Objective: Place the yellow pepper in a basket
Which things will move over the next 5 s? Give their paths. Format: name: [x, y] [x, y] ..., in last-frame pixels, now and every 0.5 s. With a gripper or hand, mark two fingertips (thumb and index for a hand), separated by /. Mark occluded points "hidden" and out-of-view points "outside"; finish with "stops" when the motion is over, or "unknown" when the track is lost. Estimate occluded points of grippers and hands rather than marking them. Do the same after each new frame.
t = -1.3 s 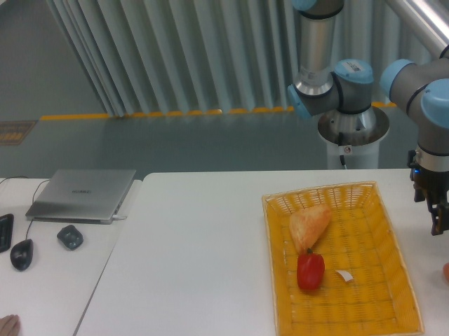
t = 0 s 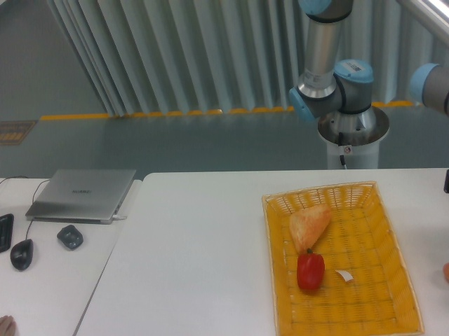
yellow bell pepper: hidden hidden hidden hidden hidden hidden hidden hidden [386, 264] [379, 281] [364, 288]
human hand: [14, 326]/[10, 317] outside outside outside outside [8, 243]/[2, 240] outside outside outside outside outside
gripper: outside outside outside outside outside outside outside [439, 254]/[422, 249] [389, 269]/[374, 264] [390, 285]/[374, 279] [405, 285]/[368, 266]

